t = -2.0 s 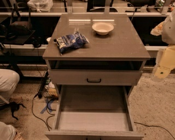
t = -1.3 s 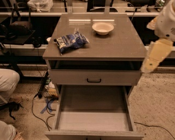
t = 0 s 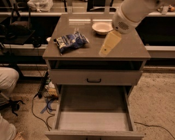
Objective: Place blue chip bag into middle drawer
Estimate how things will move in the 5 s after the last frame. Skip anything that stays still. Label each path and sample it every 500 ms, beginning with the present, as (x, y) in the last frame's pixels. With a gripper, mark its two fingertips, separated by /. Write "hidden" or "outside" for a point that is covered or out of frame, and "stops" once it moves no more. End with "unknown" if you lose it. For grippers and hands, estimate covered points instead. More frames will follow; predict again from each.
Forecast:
blue chip bag: (71, 42) (71, 42) (71, 42) (71, 42) (71, 42) (71, 42) (71, 42) (73, 42) (81, 43) (91, 44) (98, 47)
robot gripper with yellow fingers: (102, 56)/(114, 24) (82, 52)/(94, 25) (69, 51)/(77, 28) (69, 51)/(76, 29) (70, 52)/(75, 31) (71, 50)/(75, 32) (72, 51)/(75, 37) (78, 48)/(79, 42) (89, 47)/(89, 42) (101, 46)/(100, 41) (108, 48)/(107, 43)

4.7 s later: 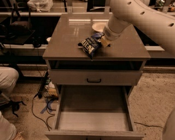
blue chip bag: (94, 44) (100, 48) (115, 59) (130, 70) (134, 74) (126, 85) (119, 97) (111, 109) (109, 110) (103, 112) (98, 112)
robot gripper with yellow fingers: (103, 45)/(102, 40) (110, 49)/(109, 44) (126, 61)/(125, 56) (141, 73)/(140, 67) (145, 77)/(144, 71) (136, 90)/(136, 84) (128, 102)/(128, 97) (119, 115)/(119, 109) (117, 116)/(117, 111) (109, 118)/(110, 114) (103, 119)/(104, 115)

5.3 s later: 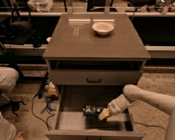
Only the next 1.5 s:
blue chip bag: (94, 113) (92, 115) (91, 120) (91, 120)
robot gripper with yellow fingers: (100, 119)/(101, 115) (96, 118)/(101, 117) (92, 115)/(105, 120) (98, 113)/(109, 121)

